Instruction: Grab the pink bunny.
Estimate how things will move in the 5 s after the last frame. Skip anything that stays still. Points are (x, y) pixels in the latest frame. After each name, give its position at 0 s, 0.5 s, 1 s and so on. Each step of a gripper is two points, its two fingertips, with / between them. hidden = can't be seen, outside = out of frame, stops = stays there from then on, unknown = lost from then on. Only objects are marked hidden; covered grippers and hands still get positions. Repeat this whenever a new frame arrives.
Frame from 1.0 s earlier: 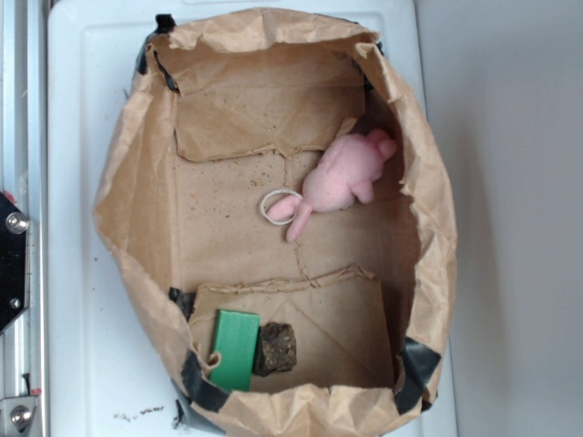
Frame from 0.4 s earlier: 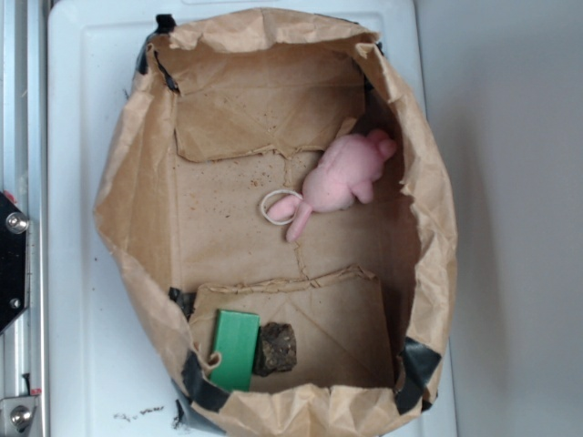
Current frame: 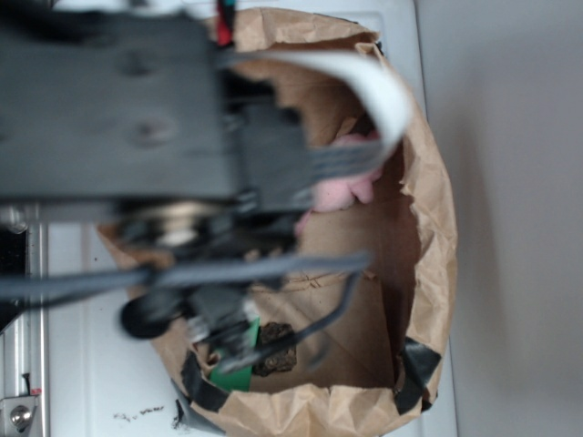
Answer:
pink plush bunny: (339, 178) (339, 178) (339, 178) (343, 178) (351, 180) (358, 181) (347, 178) (337, 178) (315, 181) (257, 169) (200, 157)
black robot gripper: (239, 291)/(187, 205) (292, 235)/(240, 155) (307, 206)/(251, 132) (323, 200)/(271, 134) (350, 190)/(304, 136) (377, 180)/(338, 139) (369, 176)/(345, 151) (361, 174)/(345, 155) (352, 172)/(333, 148) (304, 160)/(284, 131) (255, 147)/(235, 115)

